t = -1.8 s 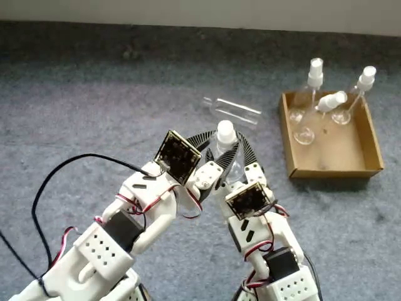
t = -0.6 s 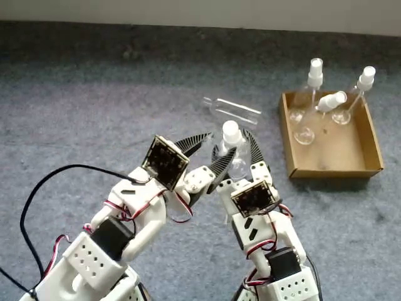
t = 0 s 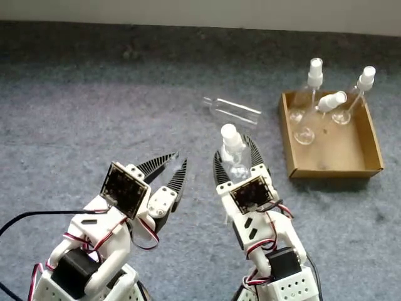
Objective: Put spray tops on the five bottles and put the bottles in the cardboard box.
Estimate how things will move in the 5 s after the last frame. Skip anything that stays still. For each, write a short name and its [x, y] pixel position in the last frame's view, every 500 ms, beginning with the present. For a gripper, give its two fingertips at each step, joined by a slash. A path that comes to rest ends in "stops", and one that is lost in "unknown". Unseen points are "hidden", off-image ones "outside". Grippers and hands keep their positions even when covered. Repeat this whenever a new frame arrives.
clear bottle with white spray top: [235, 155] [263, 155] [294, 152] [327, 144] [361, 136] [376, 137] [378, 129] [377, 117] [366, 107] [358, 106] [358, 111]
left gripper: [178, 152]/[187, 159] [140, 152]/[148, 156] [118, 157]/[125, 158] [121, 169]/[127, 169] [125, 181]/[129, 181] stops
right gripper: [217, 150]/[245, 134] [245, 151]/[274, 142] [275, 147]/[305, 144] [310, 135]/[339, 138] [344, 122]/[373, 132] [361, 121]/[388, 133] [369, 110]/[392, 125] [368, 102]/[392, 115] [355, 95]/[382, 104] [346, 93]/[373, 102] [347, 95]/[374, 105]

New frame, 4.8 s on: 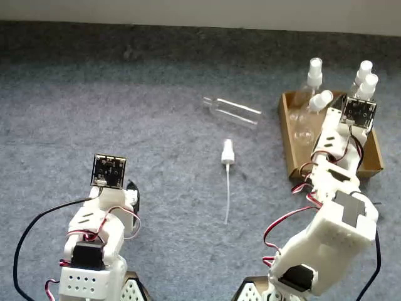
clear bottle with white spray top: [357, 109] [360, 113] [363, 115] [362, 117] [364, 122] hidden hidden hidden [365, 124] hidden [365, 124]
right gripper: [345, 93]/[372, 103] [351, 97]/[377, 108] [355, 100]/[381, 112] [353, 103]/[383, 115] [354, 106]/[391, 118] [355, 107]/[394, 120] [356, 107]/[395, 121] [358, 107]/[398, 122] [359, 114]/[400, 129] [355, 114]/[399, 128] [309, 93]/[356, 97]

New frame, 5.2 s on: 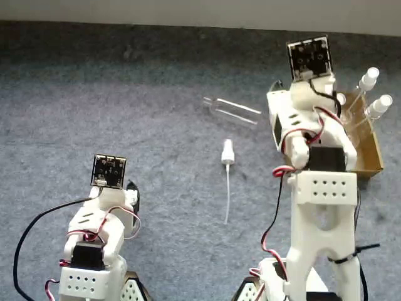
clear open bottle: [233, 111] [233, 111] [233, 111] [233, 111] hidden [241, 71] [251, 62] [268, 49] [278, 63] [279, 119] [272, 159]
right gripper: [279, 80]/[327, 79] [245, 99]/[280, 87] [224, 118]/[250, 97] [225, 126]/[245, 105] [227, 114]/[244, 96] [228, 87]/[249, 71] [235, 63]/[261, 49] [247, 45]/[279, 32] [255, 58]/[291, 46] [259, 118]/[294, 106] [254, 162]/[287, 150]

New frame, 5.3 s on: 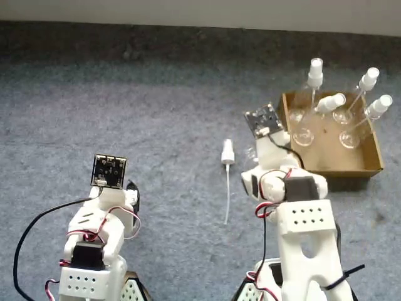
clear open bottle: [264, 177] [260, 194] hidden hidden hidden hidden hidden hidden hidden hidden hidden
right gripper: [248, 182]/[278, 171] [244, 199]/[273, 188] [244, 205]/[272, 193] [244, 209]/[271, 197] [245, 212]/[271, 199] [245, 215]/[270, 200] [245, 217]/[270, 202] [245, 217]/[270, 202] [245, 211]/[271, 196] [245, 202]/[271, 189] [245, 194]/[272, 182]

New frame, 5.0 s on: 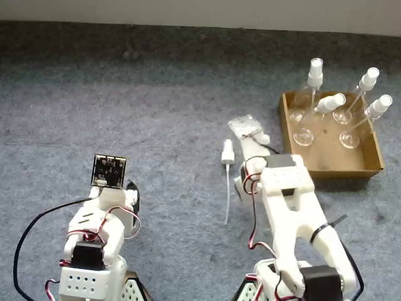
clear open bottle: hidden [273, 169] [277, 173] [280, 177] [279, 178] [284, 177] stops
white spray top with tube: [228, 169] [228, 169] [228, 169] [228, 169] [228, 169] [228, 169] [228, 169] [228, 169] [228, 169] [225, 169] [217, 167]
left gripper: [125, 181]/[129, 180] [125, 182]/[130, 181] [127, 182]/[132, 181] [129, 181]/[133, 181] [127, 174]/[132, 174] [142, 175]/[150, 178] [168, 169]/[182, 175] [187, 162]/[207, 168] [202, 159]/[227, 164] [214, 157]/[238, 159] [212, 155]/[225, 156]
right gripper: [245, 194]/[272, 182] [249, 169]/[282, 162] [253, 167]/[287, 161] [256, 164]/[292, 161] [256, 165]/[291, 163] [264, 164]/[297, 164] [269, 165]/[302, 166] stops

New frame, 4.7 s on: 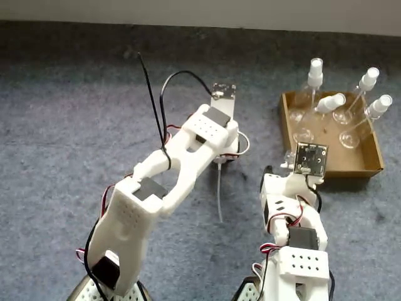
clear open bottle: [288, 179] [285, 179] [271, 179] [268, 168] [264, 157] [249, 149] [239, 154] [232, 157] stops
white spray top with tube: [220, 168] [216, 166] [194, 148] [193, 139] [193, 131] [203, 129] [195, 122] [191, 115] [192, 109] [192, 107] [203, 97]
left gripper: [214, 157]/[227, 158] [211, 153]/[223, 154] [190, 131]/[204, 134] [186, 124]/[205, 126] [183, 116]/[206, 119] [192, 115]/[217, 122] [176, 109]/[208, 114] [167, 102]/[203, 106] [170, 95]/[204, 98] [171, 92]/[204, 95] [187, 80]/[218, 87]
right gripper: [269, 166]/[302, 167] [266, 166]/[299, 167] [247, 167]/[282, 164] [246, 155]/[279, 152] [244, 143]/[276, 139] [229, 136]/[256, 126] [219, 142]/[245, 129] [213, 146]/[238, 131] stops

